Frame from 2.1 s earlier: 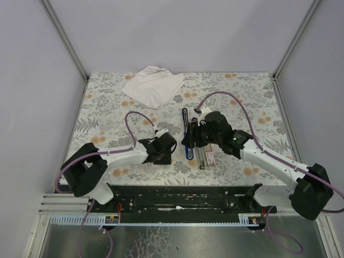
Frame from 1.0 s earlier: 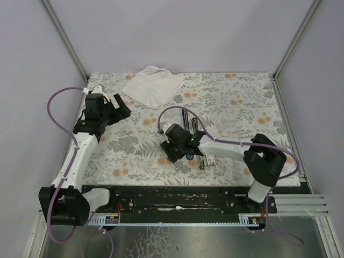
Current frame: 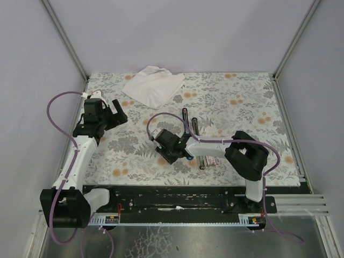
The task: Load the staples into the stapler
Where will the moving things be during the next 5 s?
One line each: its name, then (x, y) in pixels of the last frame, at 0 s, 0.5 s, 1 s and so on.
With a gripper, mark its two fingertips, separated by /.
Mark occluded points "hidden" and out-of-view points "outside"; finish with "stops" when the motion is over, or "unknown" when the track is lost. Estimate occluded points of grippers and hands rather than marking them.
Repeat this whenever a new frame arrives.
robot's left gripper: (109, 123)/(126, 116) (108, 123)/(125, 116) (108, 123)/(125, 116) (108, 123)/(125, 116) (108, 123)/(125, 116) (108, 123)/(125, 116) (108, 123)/(125, 116) (108, 123)/(125, 116) (108, 124)/(125, 117) (108, 124)/(126, 117) (121, 132)/(134, 124)
robot's right gripper: (168, 160)/(171, 157) (174, 155)/(175, 154) (185, 137)/(187, 136) (186, 139)/(188, 139) (187, 139)/(189, 139) (188, 139)/(190, 139) (188, 140)/(190, 140) (187, 140)/(192, 140) (184, 132)/(194, 130) (182, 122)/(191, 119) (177, 123)/(181, 121)

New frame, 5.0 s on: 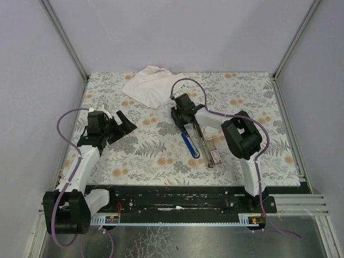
blue stapler: (186, 135) (176, 146) (170, 152) (170, 152) (170, 152) (170, 153) (171, 154) (171, 154) (171, 154) (173, 154) (175, 155)
robot's left gripper: (122, 134)/(136, 125) (136, 137)/(146, 127) (145, 137)/(152, 131) (146, 136)/(150, 132) (146, 135)/(149, 133) (149, 135)/(153, 135) (149, 136)/(154, 136) (149, 136)/(154, 135) (151, 136)/(156, 136) (160, 135)/(166, 137) (170, 144)/(183, 147)
robot's right gripper: (177, 124)/(180, 122) (163, 137)/(166, 135) (153, 143)/(155, 140) (153, 144)/(155, 141) (153, 143)/(161, 132) (183, 156)/(196, 151) (189, 159)/(196, 159) (188, 159)/(193, 159) (187, 158)/(190, 158) (186, 159)/(189, 159) (184, 157)/(187, 157)

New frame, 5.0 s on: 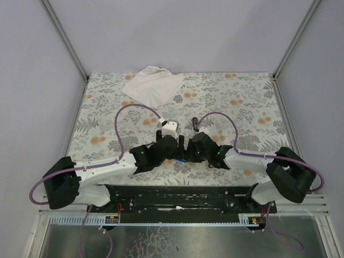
blue stapler: (175, 155) (171, 156) (171, 156) (171, 158) (170, 161) (171, 161) (173, 162) (175, 163) (177, 164) (178, 168) (179, 170)
robot's left gripper: (170, 144)/(183, 147) (164, 139)/(180, 143) (171, 144)/(183, 153) (178, 149)/(185, 155) (175, 148)/(189, 152) (163, 154)/(180, 160) (170, 160)/(177, 163) (166, 163)/(179, 168) (170, 169)/(173, 170) (172, 174)/(175, 175) (175, 176)/(178, 177)
robot's right gripper: (184, 157)/(187, 157) (186, 160)/(196, 157) (192, 156)/(205, 153) (192, 154)/(205, 151) (193, 153)/(207, 150) (195, 146)/(211, 144) (193, 149)/(208, 147) (192, 149)/(207, 147) (190, 150)/(204, 150) (182, 152)/(193, 157) (178, 155)/(189, 161)

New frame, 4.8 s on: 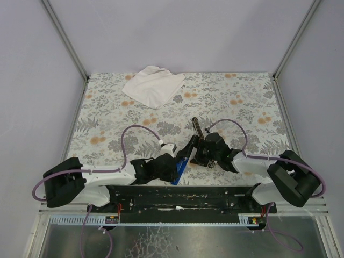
blue stapler: (179, 169) (180, 170) (180, 171) (176, 159) (168, 133) (166, 123) stops
beige stapler: (203, 144) (203, 144) (203, 144) (203, 144) (203, 144) (203, 144) (203, 144) (197, 146) (187, 153) (182, 157) (181, 157)
robot's left gripper: (174, 176)/(178, 176) (176, 177)/(179, 177) (176, 179)/(179, 179) (174, 172)/(177, 172) (162, 137)/(166, 137) (152, 127)/(167, 126) (146, 134)/(163, 131) (146, 141)/(162, 137) (151, 143)/(165, 137) (152, 143)/(162, 136) (158, 140)/(162, 138)
robot's right gripper: (179, 154)/(190, 160) (175, 154)/(186, 161) (178, 158)/(184, 162) (179, 151)/(191, 157) (194, 147)/(210, 148) (200, 145)/(213, 142) (197, 135)/(205, 132) (191, 136)/(195, 134) (177, 146)/(180, 143) (168, 150)/(170, 147) (168, 152)/(170, 149)

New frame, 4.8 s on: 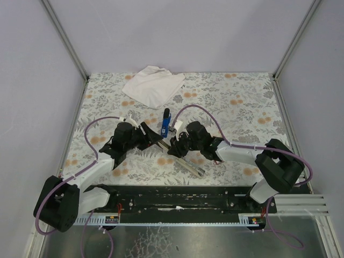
beige stapler: (181, 157) (180, 157) (174, 155) (174, 157) (175, 158) (178, 160) (181, 162) (180, 160) (180, 157) (180, 156) (183, 158)
robot's left gripper: (156, 141)/(162, 137) (157, 140)/(160, 139) (151, 138)/(155, 138) (152, 140)/(156, 140) (154, 141)/(158, 141) (169, 145)/(177, 146) (177, 154)/(193, 159) (169, 147)/(183, 157) (173, 155)/(179, 161) (171, 163)/(178, 167) (177, 168)/(180, 170)
robot's right gripper: (168, 152)/(170, 149) (166, 151)/(174, 141) (190, 155)/(202, 155) (191, 164)/(200, 166) (190, 164)/(193, 165) (190, 164)/(193, 165) (191, 162)/(194, 163) (196, 151)/(204, 151) (196, 152)/(207, 151) (198, 148)/(210, 148) (191, 154)/(202, 160)

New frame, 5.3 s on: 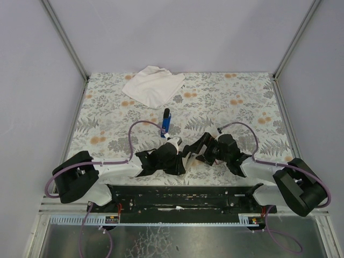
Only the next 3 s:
beige stapler: (186, 160) (188, 161) (188, 163) (183, 149) (180, 136) (178, 130) (178, 130)
robot's left gripper: (182, 171)/(185, 172) (183, 173)/(186, 173) (182, 174)/(185, 175) (180, 163)/(184, 164) (175, 138)/(179, 138) (166, 121)/(182, 122) (97, 129)/(111, 118)
robot's right gripper: (187, 149)/(196, 157) (185, 151)/(193, 161) (186, 154)/(189, 158) (186, 146)/(196, 154) (200, 141)/(215, 145) (200, 130)/(217, 130) (239, 126)/(256, 131)

